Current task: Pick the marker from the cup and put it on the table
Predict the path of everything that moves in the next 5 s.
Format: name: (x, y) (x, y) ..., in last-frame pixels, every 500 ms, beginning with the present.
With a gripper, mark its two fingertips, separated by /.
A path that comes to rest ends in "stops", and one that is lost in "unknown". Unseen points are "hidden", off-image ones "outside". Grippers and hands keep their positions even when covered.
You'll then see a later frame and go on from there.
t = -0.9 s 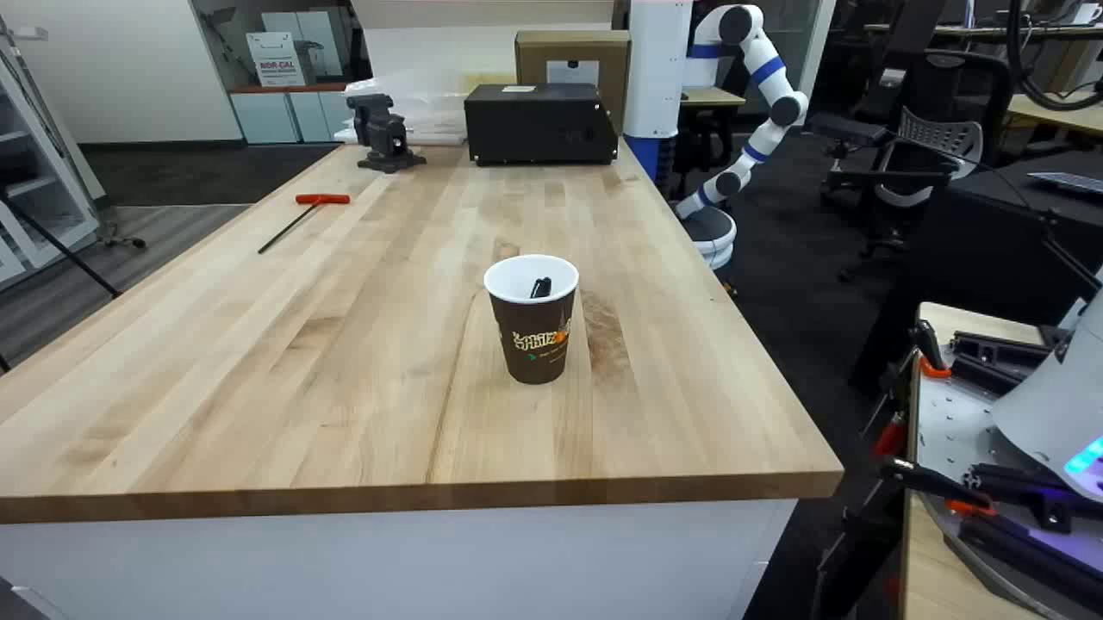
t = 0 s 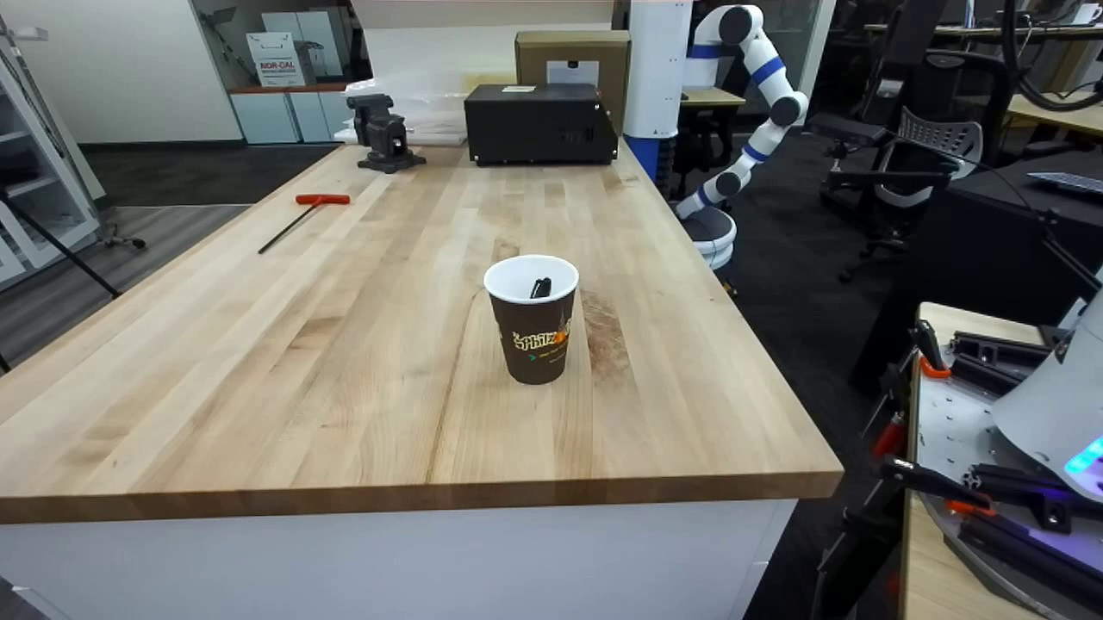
black robot gripper: (875, 136)/(853, 114) (865, 158)/(843, 131) (840, 184)/(822, 152) (798, 196)/(785, 160) (749, 214)/(745, 175) (683, 230)/(695, 189) (616, 251)/(640, 207) (559, 265)/(589, 217) (524, 276)/(560, 225) (523, 286)/(555, 235) (534, 289)/(554, 257)

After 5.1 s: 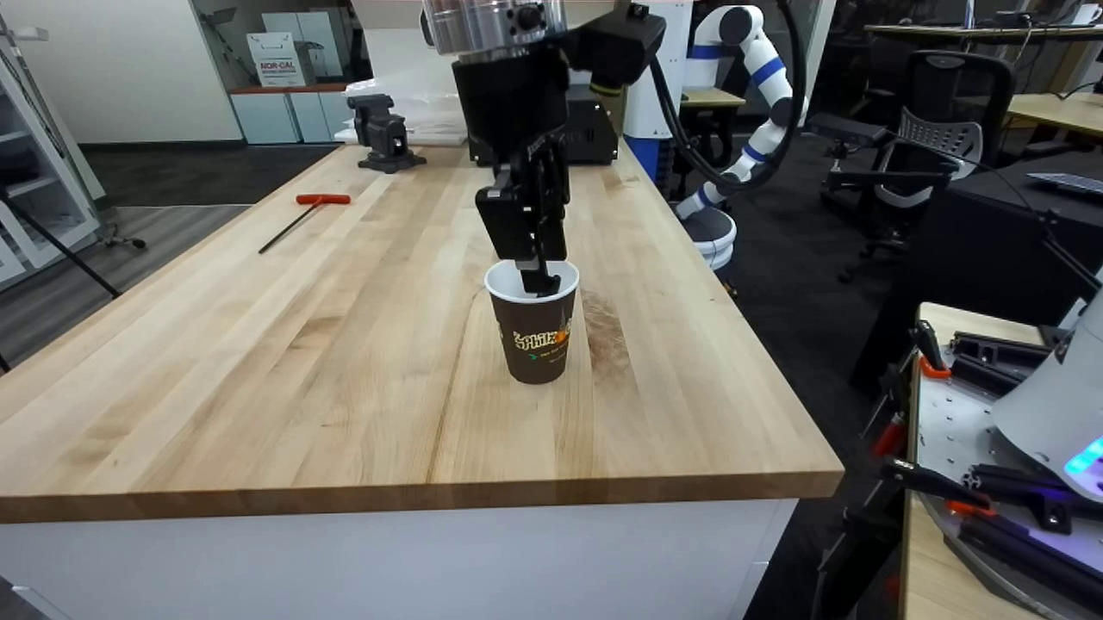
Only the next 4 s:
gray marker with black cap: (534, 324) (543, 320) (546, 317) (548, 315) (548, 293) (542, 243) (522, 191) (522, 163) (522, 152)
black robot gripper: (536, 289)/(553, 260) (548, 293)/(557, 279) (555, 293)/(560, 282) (558, 291)/(563, 281) (563, 268)/(568, 260) (554, 218)/(559, 209) (533, 166)/(538, 159) (530, 144)/(535, 138) (529, 139)/(534, 134)

